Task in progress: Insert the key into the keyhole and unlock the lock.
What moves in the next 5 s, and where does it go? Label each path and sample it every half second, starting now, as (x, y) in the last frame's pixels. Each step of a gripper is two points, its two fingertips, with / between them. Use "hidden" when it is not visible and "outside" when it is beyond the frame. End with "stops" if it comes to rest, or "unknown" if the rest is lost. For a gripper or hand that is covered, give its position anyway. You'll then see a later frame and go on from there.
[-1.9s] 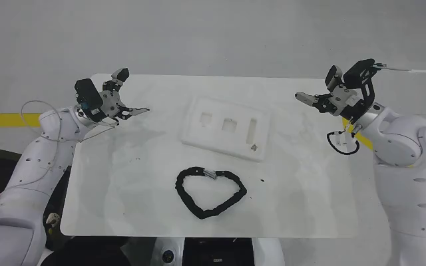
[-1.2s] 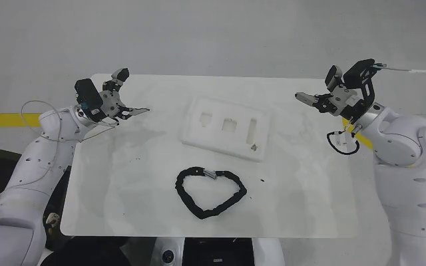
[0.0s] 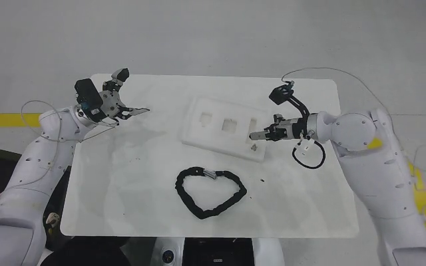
small metal key: (254, 148) (254, 148) (254, 148) (254, 148) (253, 147) (254, 145) (260, 141) (261, 136) (264, 132) (269, 129) (271, 127)
white foam tray: (226, 128) (226, 128) (226, 128) (226, 128) (226, 128) (225, 127) (229, 125) (233, 123) stops
robot's left gripper: (125, 67)/(149, 111) (125, 67)/(149, 111) (125, 67)/(149, 111) (125, 67)/(149, 111) (125, 67)/(149, 111) (125, 67)/(149, 111) (125, 67)/(149, 111) (125, 67)/(149, 111) (125, 67)/(149, 111) (125, 67)/(149, 111) (145, 77)/(162, 125)
robot's right gripper: (249, 138)/(270, 123) (239, 146)/(265, 132) (240, 152)/(261, 141) (245, 151)/(258, 144) (248, 150)/(255, 147) (253, 145)/(253, 145) (260, 141)/(261, 141) (264, 134)/(264, 134) (267, 132)/(267, 131) (272, 128)/(272, 127) (274, 127)/(274, 127)

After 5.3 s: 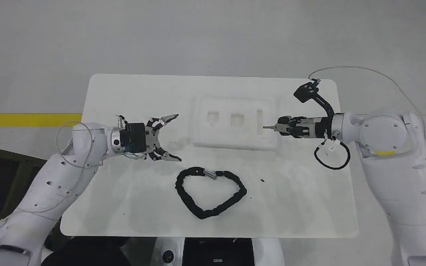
small metal key: (271, 127) (271, 127) (271, 127) (271, 127) (271, 127) (271, 127) (271, 127) (271, 127) (267, 130) (244, 145) (216, 152)
black chain lock: (210, 191) (210, 191) (210, 191) (210, 191) (210, 191) (210, 191) (210, 191) (211, 191) (210, 189) (206, 183) (203, 178)
robot's left gripper: (177, 112)/(181, 161) (201, 143)/(192, 190) (204, 147)/(193, 191) (204, 147)/(193, 191) (208, 155)/(196, 195) (212, 156)/(202, 189) (212, 159)/(206, 181) (212, 169)/(211, 172) (211, 165)/(211, 168) (203, 151)/(203, 154) (200, 147)/(201, 150)
robot's right gripper: (274, 127)/(274, 127) (274, 127)/(274, 127) (274, 127)/(274, 127) (274, 127)/(274, 127) (274, 127)/(274, 127) (274, 127)/(274, 127) (274, 127)/(274, 127) (274, 127)/(274, 127) (274, 127)/(274, 127) (244, 147)/(244, 147) (220, 151)/(220, 151)

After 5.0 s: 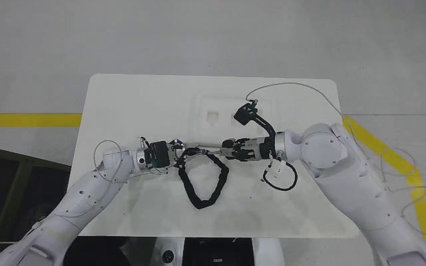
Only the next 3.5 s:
robot's right gripper: (220, 151)/(220, 151) (215, 150)/(215, 150) (218, 153)/(219, 153) (214, 156)/(215, 156) (212, 152)/(212, 152) (212, 152)/(213, 151) (212, 154)/(212, 153) (211, 156)/(211, 156)

